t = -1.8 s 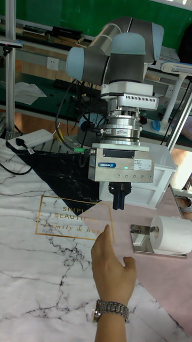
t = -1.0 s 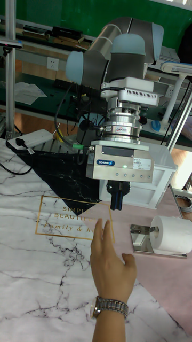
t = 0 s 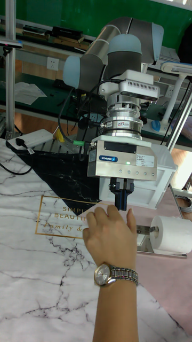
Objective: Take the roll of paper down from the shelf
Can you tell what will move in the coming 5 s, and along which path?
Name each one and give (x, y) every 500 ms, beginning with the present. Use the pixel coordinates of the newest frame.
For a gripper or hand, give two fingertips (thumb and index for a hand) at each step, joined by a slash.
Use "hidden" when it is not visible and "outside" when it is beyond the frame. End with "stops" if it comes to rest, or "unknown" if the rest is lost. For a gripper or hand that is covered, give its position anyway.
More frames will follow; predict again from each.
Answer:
robot gripper: (118, 210)/(124, 210) (116, 210)/(123, 210) (115, 210)/(122, 211) (113, 210)/(120, 211) (110, 210)/(116, 210) (109, 209)/(116, 210) (114, 209)/(121, 209) (121, 209)/(128, 209) (125, 209)/(132, 209) (125, 209)/(132, 209) (122, 209)/(129, 209)
human hand: (131, 209)/(110, 206) (127, 218)/(108, 212) (123, 227)/(105, 218) (121, 232)/(103, 222) outside outside outside outside outside outside outside

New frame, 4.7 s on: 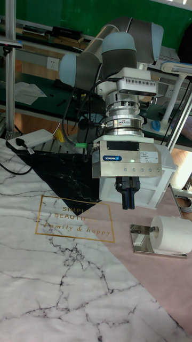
robot gripper: (125, 209)/(132, 209) (120, 208)/(126, 209) (114, 208)/(121, 209) (112, 208)/(119, 209) (112, 208)/(119, 209) (114, 208)/(120, 208) (109, 203)/(115, 203) (101, 194)/(107, 195) (94, 188)/(100, 189) (91, 186)/(97, 187) (89, 185)/(94, 187)

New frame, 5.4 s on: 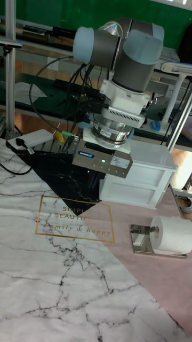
robot gripper: (88, 187)/(94, 189) (88, 189)/(94, 190) (89, 190)/(95, 192) (90, 191)/(96, 193) (93, 208)/(99, 210) (98, 236)/(103, 237) (135, 238)/(140, 239) (146, 238)/(151, 239) (151, 238)/(156, 239) (152, 238)/(157, 240) (154, 239)/(161, 240)

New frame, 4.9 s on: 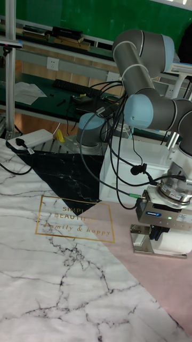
robot gripper: (152, 239)/(157, 240) (165, 239)/(178, 242) (171, 238)/(191, 242) (165, 235)/(191, 241) (163, 234)/(191, 240) (164, 233)/(191, 240) (165, 232)/(191, 239) (163, 232)/(191, 239) (160, 233)/(189, 240) (158, 234)/(188, 240) (158, 236)/(188, 241)

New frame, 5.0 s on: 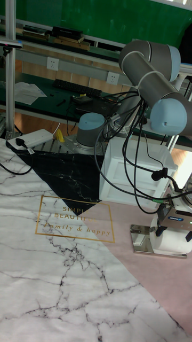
robot gripper: (158, 236)/(188, 241) (158, 238)/(188, 243) (157, 240)/(187, 245) (158, 242)/(187, 246) (165, 243)/(190, 248) (171, 245)/(191, 250) (171, 247)/(191, 252) (170, 249)/(191, 253) (169, 243)/(191, 248) (168, 238)/(191, 243) (166, 236)/(191, 241)

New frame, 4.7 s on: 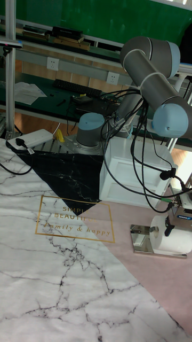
robot gripper: (167, 236)/(191, 241) (165, 236)/(191, 241) (163, 236)/(191, 241) (162, 236)/(191, 241) (162, 236)/(191, 241) (162, 236)/(191, 241) (163, 236)/(191, 241) (163, 237)/(191, 242) stops

